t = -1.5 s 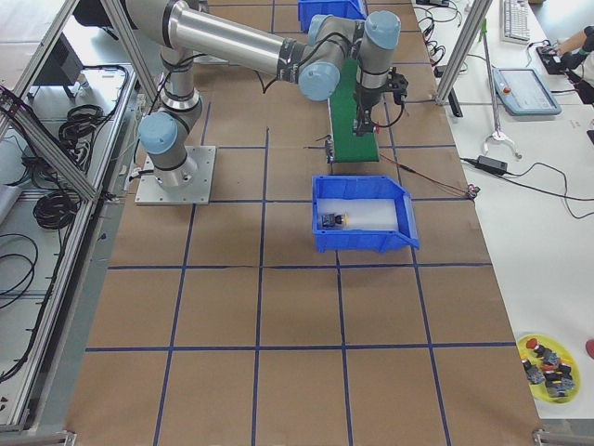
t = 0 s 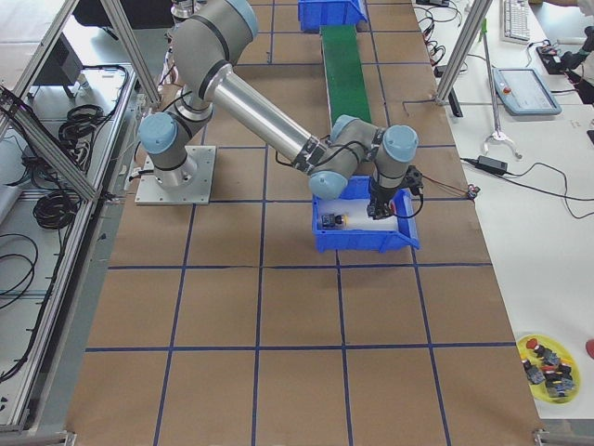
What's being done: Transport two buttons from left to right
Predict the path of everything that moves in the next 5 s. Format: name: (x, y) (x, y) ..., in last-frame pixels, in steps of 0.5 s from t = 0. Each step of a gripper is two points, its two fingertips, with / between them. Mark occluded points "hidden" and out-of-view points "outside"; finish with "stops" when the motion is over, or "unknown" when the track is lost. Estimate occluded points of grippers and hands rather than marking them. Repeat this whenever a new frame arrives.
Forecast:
robot's right gripper: (373, 208)/(377, 219) (367, 213)/(370, 223) (367, 210)/(371, 224) (374, 197)/(381, 221) (387, 142)/(398, 166) (361, 88)/(364, 112) (324, 70)/(322, 89) (318, 68)/(317, 86) stops

